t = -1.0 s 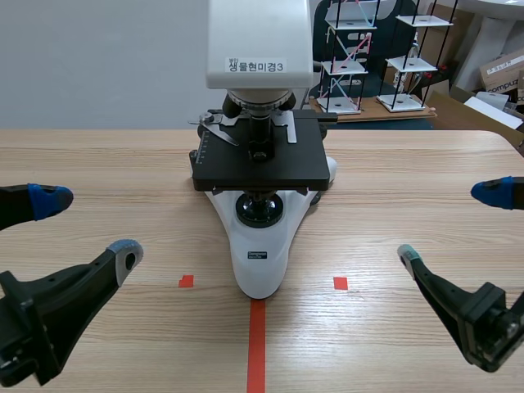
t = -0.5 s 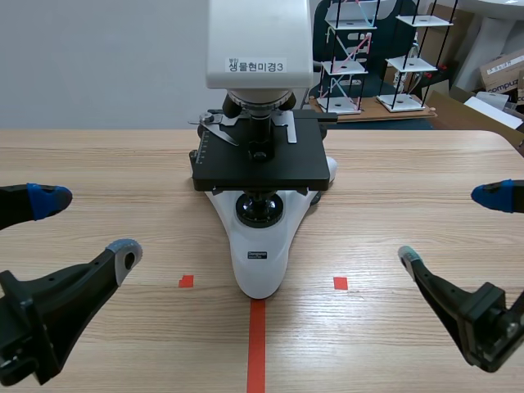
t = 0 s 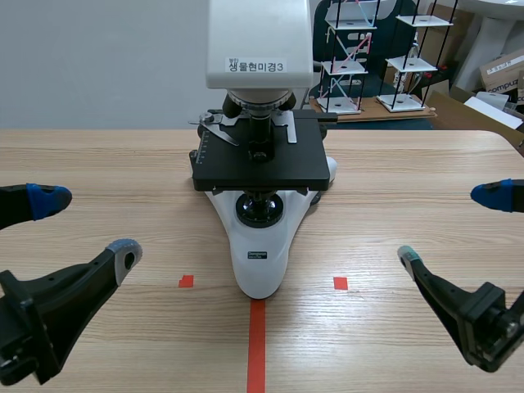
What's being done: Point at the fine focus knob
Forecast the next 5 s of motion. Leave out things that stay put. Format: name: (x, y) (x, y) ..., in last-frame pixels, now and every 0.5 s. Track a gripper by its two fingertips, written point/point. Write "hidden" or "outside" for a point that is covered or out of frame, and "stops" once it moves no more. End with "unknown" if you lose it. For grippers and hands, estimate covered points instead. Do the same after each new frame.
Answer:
robot's right gripper: (419, 249)/(489, 195) (427, 241)/(485, 197) (496, 201)/(497, 200) (506, 164)/(507, 164) (452, 125)/(453, 125) (420, 121)/(421, 121) (410, 124)/(410, 124) stops

